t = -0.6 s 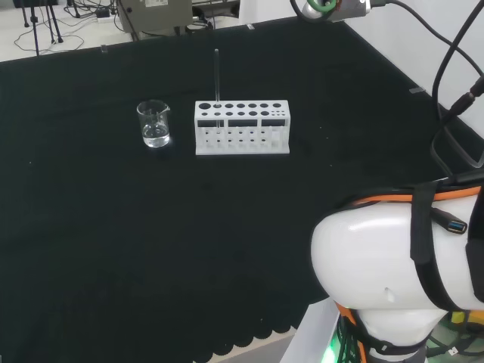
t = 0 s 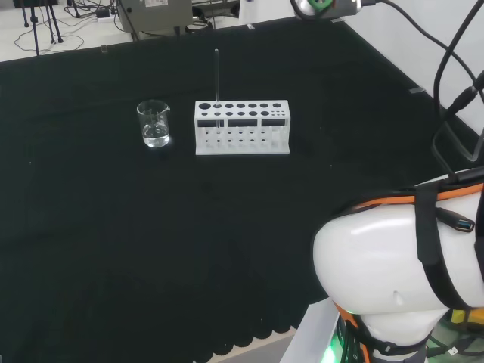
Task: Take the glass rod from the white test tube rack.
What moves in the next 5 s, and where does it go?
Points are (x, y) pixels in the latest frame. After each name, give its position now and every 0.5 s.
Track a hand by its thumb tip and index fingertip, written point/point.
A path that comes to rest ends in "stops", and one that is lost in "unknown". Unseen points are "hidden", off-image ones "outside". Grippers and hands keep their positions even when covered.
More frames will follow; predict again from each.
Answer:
robot hand: outside outside outside outside outside outside outside (219, 22)/(209, 20) (218, 38)/(209, 35) (215, 50)/(206, 46) (212, 61)/(204, 57)

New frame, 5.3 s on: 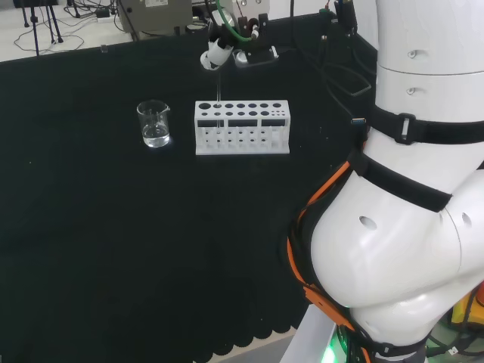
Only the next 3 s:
clear glass rod: (219, 98) (219, 98) (218, 95) (214, 82) (210, 69) (206, 57) (204, 50)
robot hand: (213, 66)/(205, 63) (217, 67)/(209, 65) (220, 66)/(211, 66) (213, 57)/(205, 55) (207, 48)/(198, 44) (203, 34)/(195, 31) (203, 24)/(194, 21)

